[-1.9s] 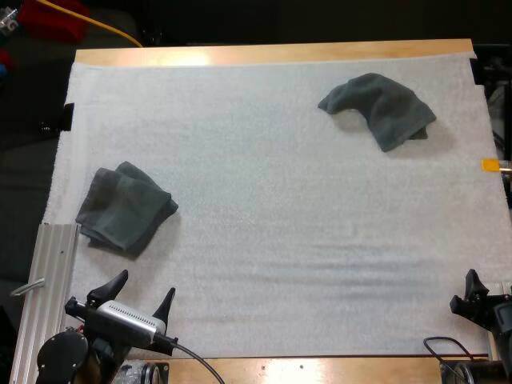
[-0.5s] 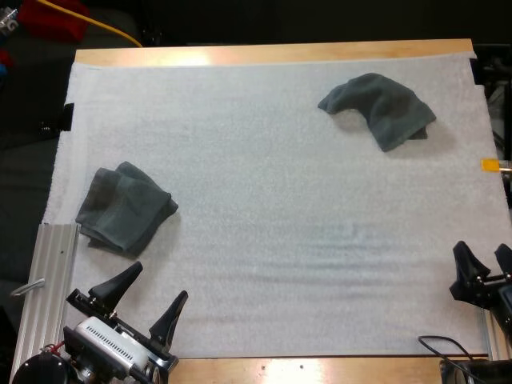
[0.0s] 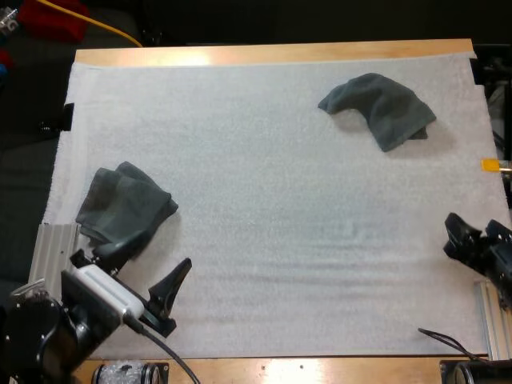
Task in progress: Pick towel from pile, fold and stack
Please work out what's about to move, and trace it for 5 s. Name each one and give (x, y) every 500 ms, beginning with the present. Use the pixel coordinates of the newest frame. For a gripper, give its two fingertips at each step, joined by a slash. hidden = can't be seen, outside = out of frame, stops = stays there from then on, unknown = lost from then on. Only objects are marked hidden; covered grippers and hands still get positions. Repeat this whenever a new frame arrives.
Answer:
dark gray towel: (382, 107) (382, 107) (382, 107) (382, 107) (382, 107) (382, 107) (381, 109) (379, 115) (376, 121) (345, 166) (314, 199)
robot's left gripper: (151, 240)/(186, 265) (166, 213)/(200, 237) (185, 202)/(218, 225) (184, 200)/(217, 222) (184, 203)/(217, 225) (184, 203)/(217, 225) (184, 204)/(217, 226) (184, 204)/(217, 225) (186, 205)/(218, 227) (186, 205)/(218, 227) (186, 232)/(217, 250)
robot's right gripper: (451, 221)/(496, 218) (432, 192)/(471, 193) (422, 168)/(456, 175) (413, 138)/(443, 149) (406, 119)/(435, 131) (398, 115)/(422, 131) (402, 125)/(404, 127) (394, 113)/(395, 113) (383, 117)/(384, 117) (329, 164)/(330, 164) (287, 207)/(288, 207)

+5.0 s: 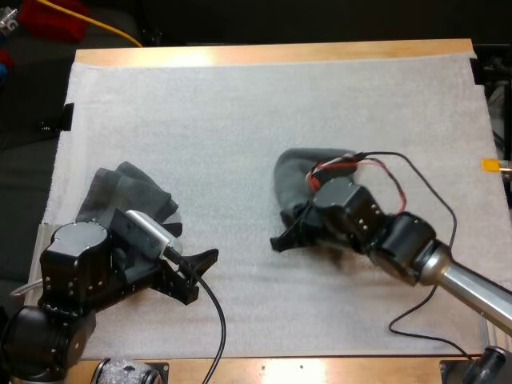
dark gray towel: (314, 199) (302, 212) (292, 224) (292, 224) (292, 224) (292, 224) (292, 224) (292, 224) (292, 224) (291, 225) (299, 233)
robot's left gripper: (186, 232)/(217, 250) (184, 246)/(216, 263) (183, 256)/(215, 271) (181, 272)/(212, 286) (178, 285)/(210, 297) stops
robot's right gripper: (287, 207)/(288, 207) (257, 245)/(277, 220) (288, 286)/(313, 254) (317, 274)/(349, 245) (334, 281)/(369, 260) (325, 287)/(360, 272) (320, 278)/(350, 276) (310, 274)/(337, 275) (310, 268)/(332, 271) (323, 269)/(325, 269) (335, 272)/(338, 272)

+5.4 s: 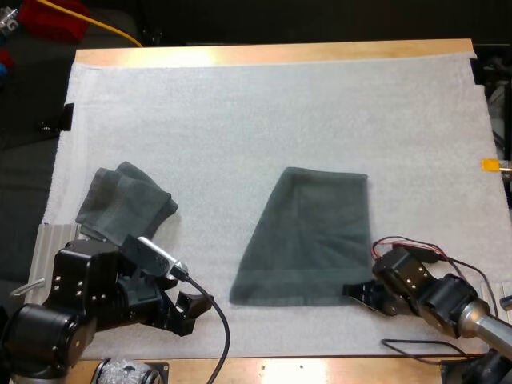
dark gray towel: (309, 244) (318, 249) (318, 249) (318, 249) (318, 249) (318, 249) (318, 247) (317, 245) (313, 230) (307, 224) (306, 234)
robot's left gripper: (181, 281)/(212, 295) (206, 287)/(231, 297) (214, 289)/(238, 294) (226, 287)/(249, 285) (230, 293)/(253, 286) (237, 296)/(258, 287) (257, 306)/(279, 301) (266, 303)/(268, 303) (267, 268)/(267, 269) (270, 217)/(270, 217) (243, 242)/(244, 242)
robot's right gripper: (367, 291)/(369, 290) (383, 298)/(386, 297) (381, 297)/(384, 296) (377, 294)/(380, 294) (377, 294)/(380, 294) (377, 294)/(380, 294) (377, 294)/(380, 293) (377, 293)/(379, 293) (356, 241)/(359, 239) (355, 191)/(358, 189) (365, 214)/(368, 211)

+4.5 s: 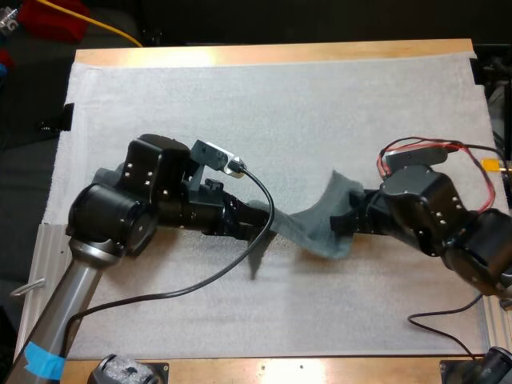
dark gray towel: (307, 224) (306, 234) (303, 272) (300, 299) (296, 280) (291, 262) (288, 247) (286, 243) (285, 240) stops
robot's left gripper: (270, 217)/(270, 217) (243, 242)/(244, 242) (241, 278)/(242, 278) (239, 290)/(240, 291) (242, 284)/(243, 284) (244, 248)/(246, 248) (247, 213)/(248, 213) (251, 211)/(252, 210) (240, 199)/(240, 199) (244, 201)/(245, 201) (242, 198)/(252, 184)
robot's right gripper: (355, 191)/(358, 189) (365, 214)/(368, 211) (367, 256)/(370, 254) (366, 291)/(369, 289) (364, 283)/(367, 281) (354, 236)/(357, 234) (343, 204)/(346, 203) (343, 197)/(345, 197) (334, 183)/(336, 184) (329, 185)/(331, 185) (321, 166)/(328, 170)

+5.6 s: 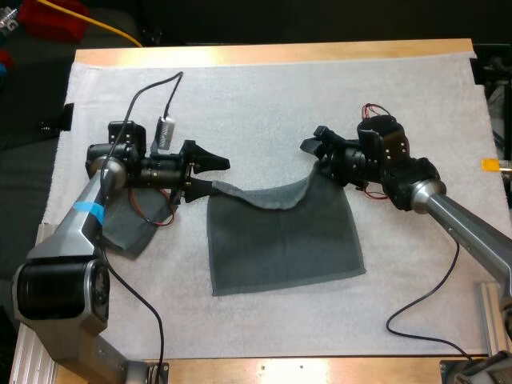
robot's left gripper: (227, 185)/(234, 159) (223, 177)/(229, 152) (222, 164)/(227, 142) (218, 150)/(224, 131) (208, 135)/(216, 123) (184, 181)/(210, 178) (186, 212)/(220, 222) (195, 218)/(230, 231) stops
robot's right gripper: (307, 143)/(328, 155) (328, 129)/(346, 144) (319, 139)/(338, 146) (332, 169)/(355, 167) (343, 207)/(368, 196) (332, 230)/(358, 214) (323, 246)/(346, 229) (317, 217)/(318, 216) (306, 218)/(307, 217) (297, 206)/(298, 206) (287, 200)/(288, 199)

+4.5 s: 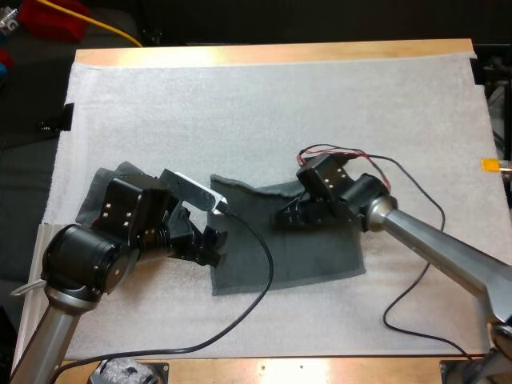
robot's left gripper: (195, 218)/(230, 230) (195, 218)/(230, 230) (195, 218)/(230, 230) (195, 218)/(230, 230) (195, 218)/(230, 230) (189, 226)/(225, 238) (170, 250)/(206, 262) (160, 270)/(196, 282) (163, 272)/(199, 284) stops
robot's right gripper: (297, 206)/(298, 206) (287, 200)/(288, 199) (278, 181)/(279, 181) (263, 155)/(285, 145) (286, 160)/(316, 144) (312, 179)/(344, 162) (347, 223)/(381, 208) (371, 265)/(405, 259) (372, 257)/(402, 261) (362, 266)/(384, 273) (356, 267)/(377, 275)

